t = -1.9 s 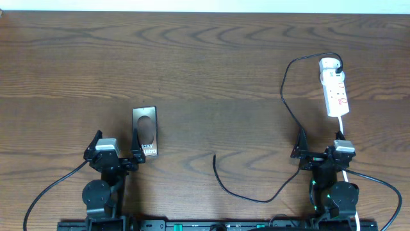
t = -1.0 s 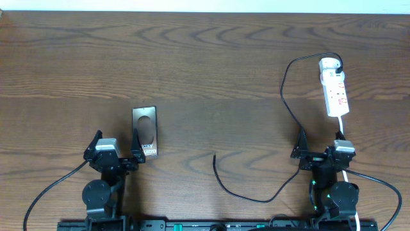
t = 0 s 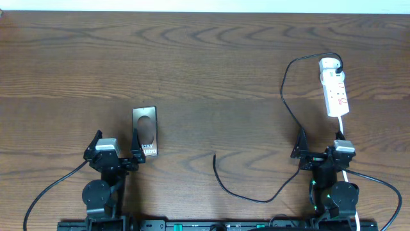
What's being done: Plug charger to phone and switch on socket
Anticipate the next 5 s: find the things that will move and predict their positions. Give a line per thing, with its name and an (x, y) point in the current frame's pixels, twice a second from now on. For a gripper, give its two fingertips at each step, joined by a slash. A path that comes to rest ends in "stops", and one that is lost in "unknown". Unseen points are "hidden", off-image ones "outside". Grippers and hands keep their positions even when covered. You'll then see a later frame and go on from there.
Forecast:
robot's left gripper: (104, 132)/(136, 131) (104, 132)/(136, 131) (104, 132)/(136, 131) (102, 131)/(134, 130) (86, 79)/(121, 75) (124, 88)/(131, 86) (112, 91)/(143, 86) (117, 103)/(148, 100) (121, 118)/(151, 115) (128, 125)/(158, 122) (131, 128)/(159, 125)

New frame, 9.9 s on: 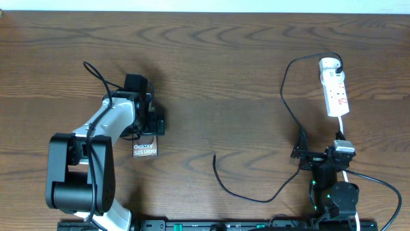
Galaxy smartphone: (145, 132) (145, 132) (145, 132) (145, 132) (145, 132) (144, 132) (143, 132) (143, 132) (143, 132) (142, 129) (151, 120)
robot's left gripper: (131, 132)/(159, 132) (131, 131)/(159, 131) (131, 131)/(159, 131) (131, 131)/(159, 131) (132, 131)/(158, 131) (133, 131)/(157, 131) (135, 131)/(156, 131) (135, 131)/(155, 131) (135, 131)/(155, 131) (134, 132)/(155, 132) (131, 110)/(154, 110)

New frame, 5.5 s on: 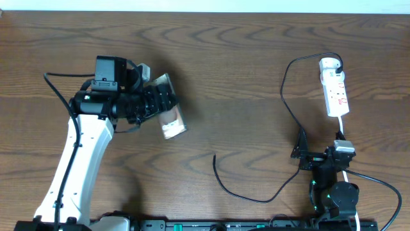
Galaxy smartphone: (168, 107) (169, 96) (171, 92) (171, 88) (168, 94) (169, 97) (170, 98) (169, 99) (167, 100) (163, 108) (162, 116)
robot's left gripper: (160, 108)/(178, 99) (168, 104)/(169, 79) (172, 106)/(168, 77) (172, 104)/(167, 76) (169, 109)/(164, 82) (169, 111)/(166, 85) (170, 112)/(167, 87) (169, 112)/(167, 87) (167, 113)/(165, 88) (159, 123)/(158, 99) (155, 129)/(156, 105)
robot's right gripper: (302, 129)/(337, 132) (302, 129)/(337, 132) (302, 129)/(337, 132) (302, 129)/(337, 132) (302, 129)/(337, 132) (302, 129)/(337, 132) (300, 127)/(333, 128) (285, 107)/(310, 99) (239, 86)/(242, 85) (220, 93)/(223, 97) (204, 107)/(209, 109)

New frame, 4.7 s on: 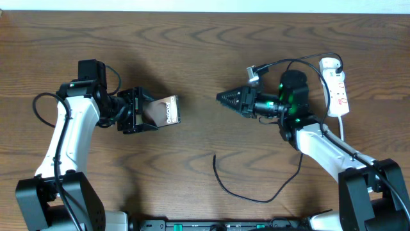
Galaxy smartphone: (160, 112) (163, 119) (171, 122) (179, 125) (186, 127) (190, 127) (189, 131) (203, 120) (224, 84) (225, 58) (210, 64)
robot's left gripper: (155, 125)/(155, 102) (158, 130)/(160, 107) (166, 133)/(170, 110) (172, 135)/(177, 112) (179, 136)/(185, 113) (183, 137)/(188, 114) (185, 128)/(187, 119) (185, 128)/(192, 101) (187, 72)/(197, 51) (187, 61)/(187, 45) (187, 58)/(186, 42)
robot's right gripper: (217, 97)/(221, 101) (198, 114)/(204, 116) (192, 122)/(198, 123) (186, 130)/(193, 130) (187, 128)/(194, 128) (187, 128)/(192, 128) (190, 129)/(190, 129) (199, 122)/(200, 122) (235, 77)/(235, 77) (241, 51)/(241, 51) (206, 73)/(206, 73)

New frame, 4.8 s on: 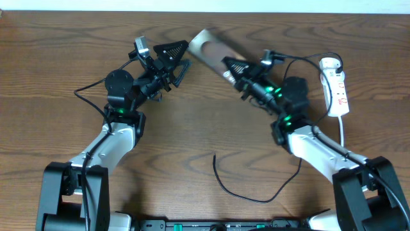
Galaxy smartphone: (217, 56) (200, 74) (194, 77) (192, 73) (193, 73) (178, 71) (144, 87) (122, 99) (111, 101) (100, 102) (100, 102)
robot's left gripper: (187, 58)/(186, 43) (186, 58)/(184, 42) (182, 55)/(180, 42) (182, 50)/(181, 47) (182, 49)/(182, 48) (177, 49)/(176, 49) (118, 65)/(118, 65) (126, 76)/(126, 76) (99, 76)/(99, 76) (89, 78)/(88, 77) (89, 78)/(89, 78)
robot's right gripper: (223, 61)/(223, 61) (202, 78)/(202, 78) (197, 78)/(197, 79) (197, 75)/(197, 76) (197, 75)/(197, 75) (192, 71)/(196, 85) (205, 88)/(219, 102) (217, 116)/(245, 124) (198, 152)/(222, 155) (202, 162)/(217, 165) (208, 165)/(212, 165)

